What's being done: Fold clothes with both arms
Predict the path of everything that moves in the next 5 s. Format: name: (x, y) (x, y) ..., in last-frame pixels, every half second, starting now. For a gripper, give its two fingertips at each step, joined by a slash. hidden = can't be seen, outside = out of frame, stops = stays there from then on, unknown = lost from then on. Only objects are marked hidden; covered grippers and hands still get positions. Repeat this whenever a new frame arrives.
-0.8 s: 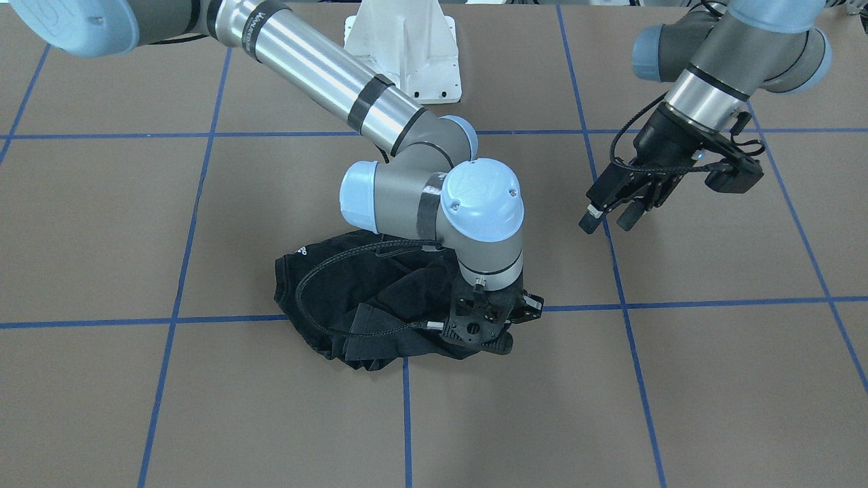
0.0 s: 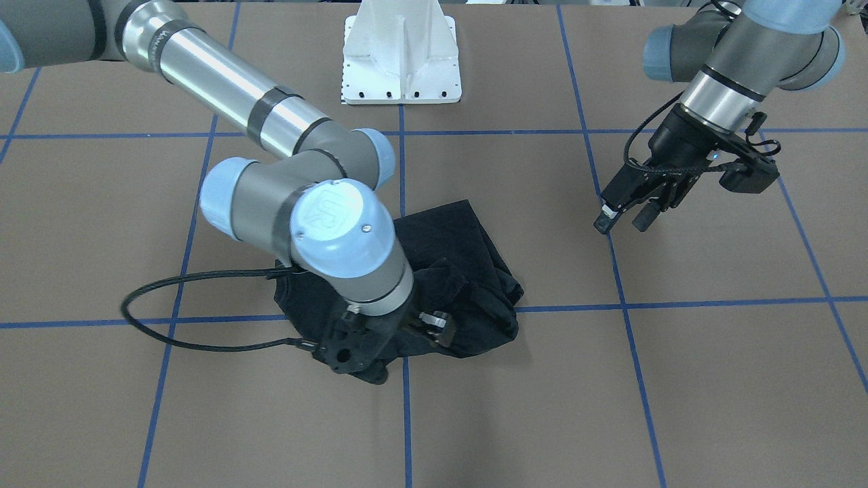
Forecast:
robot's left gripper: (635, 229)/(599, 231) (639, 229)/(599, 227) (672, 205)/(625, 193) (769, 184)/(713, 162) outside/(829, 173) outside/(864, 168) outside/(859, 157) stops
robot's right gripper: (375, 344)/(323, 324) (214, 332)/(162, 317) (118, 283)/(63, 274) outside outside outside outside outside stops

